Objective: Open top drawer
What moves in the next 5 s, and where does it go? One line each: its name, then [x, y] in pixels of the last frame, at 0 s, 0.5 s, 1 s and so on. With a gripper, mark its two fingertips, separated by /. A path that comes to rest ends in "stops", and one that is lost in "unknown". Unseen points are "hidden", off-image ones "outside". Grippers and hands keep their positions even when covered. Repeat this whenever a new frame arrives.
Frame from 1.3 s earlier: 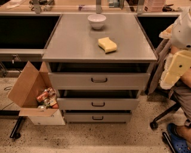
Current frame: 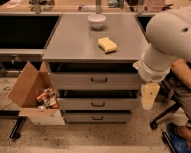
grey top drawer: [99, 75] [99, 75] [99, 75] [99, 75] [99, 75] [99, 75] [99, 75] [99, 75] [99, 75] [99, 79] [99, 83]
robot gripper with yellow fingers: [133, 65]/[147, 108] [132, 71]/[144, 111] [128, 74]/[140, 112] [123, 75]/[135, 111] [121, 75]/[132, 108] [121, 72]/[129, 102] [122, 70]/[127, 99] [122, 72]/[125, 99] [122, 74]/[124, 97] [123, 79]/[124, 94] [124, 88]/[125, 95]

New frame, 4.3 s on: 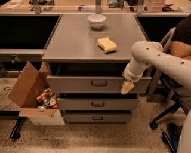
grey top drawer: [99, 77] [99, 81] [99, 83] [99, 82] [99, 82] [99, 81] [99, 82] [99, 82] [100, 86] [100, 90] [100, 91]
robot gripper with yellow fingers: [122, 76]/[123, 94] [123, 85]/[125, 95] [124, 88]/[125, 95] [124, 88]/[125, 95] [123, 84]/[126, 97] [123, 79]/[128, 104] [123, 81]/[131, 110] [124, 85]/[133, 112] [128, 92]/[133, 108] [131, 100]/[134, 107] [133, 102]/[135, 109]

